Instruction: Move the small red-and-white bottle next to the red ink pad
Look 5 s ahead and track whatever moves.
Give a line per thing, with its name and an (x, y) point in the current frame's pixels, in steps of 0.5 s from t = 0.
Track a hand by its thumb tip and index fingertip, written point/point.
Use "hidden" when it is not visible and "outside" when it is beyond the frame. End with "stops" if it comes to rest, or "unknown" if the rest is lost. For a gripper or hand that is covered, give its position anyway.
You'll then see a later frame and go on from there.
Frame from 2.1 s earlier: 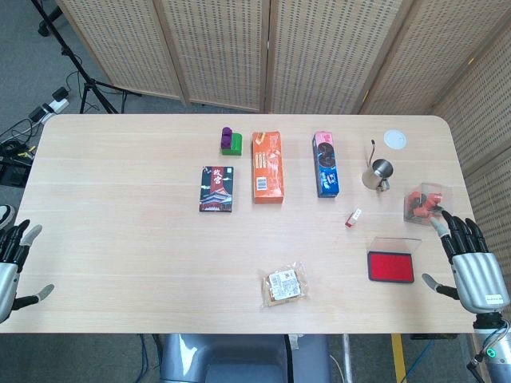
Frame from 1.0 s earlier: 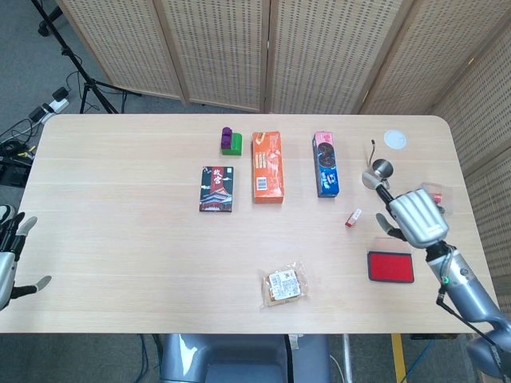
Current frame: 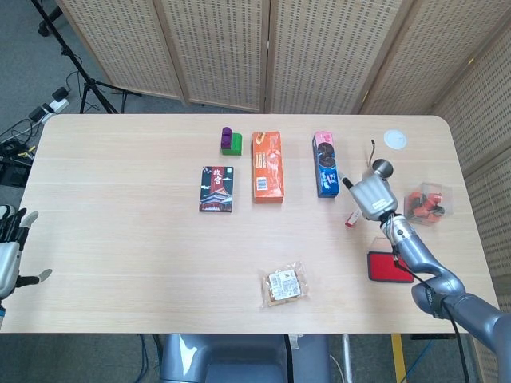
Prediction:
right robot hand: (354, 204)/(339, 173) (354, 215)/(336, 184) (350, 220)/(329, 183) (350, 219)/(328, 177) (351, 214)/(334, 172) (352, 209)/(340, 164) (353, 210)/(343, 171) (360, 213)/(352, 188) (357, 212)/(352, 191) (353, 211)/(349, 192) (352, 210)/(351, 195)

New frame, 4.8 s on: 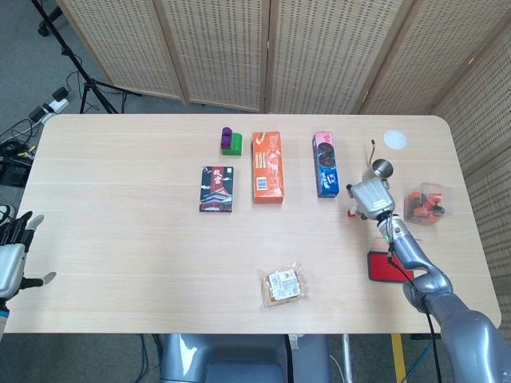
small red-and-white bottle: (355, 210) (356, 209) (358, 206) (354, 203) (359, 210) (392, 255) (391, 265) stops
left robot hand: (55, 273)/(43, 215) (56, 274)/(44, 215) (56, 274)/(45, 215) (58, 275)/(47, 217) (59, 278)/(50, 219) (61, 282)/(53, 223) stops
right robot hand: (352, 211)/(350, 194) (353, 209)/(352, 195) (355, 208)/(354, 198) (356, 205)/(354, 196) (363, 212)/(361, 203) (397, 259)/(390, 246) (396, 269)/(389, 256) stops

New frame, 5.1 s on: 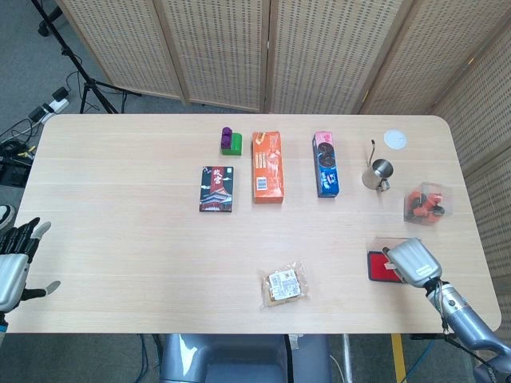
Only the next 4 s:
small red-and-white bottle: (390, 266) (365, 266) (339, 263) (340, 260) stops
right robot hand: (394, 270)/(388, 257) (370, 270)/(363, 259) (343, 267)/(335, 255) (344, 264)/(335, 252) (345, 266)/(335, 252) (347, 266)/(335, 252) (347, 266)/(336, 252) (349, 268)/(335, 251) (384, 282)/(369, 238)

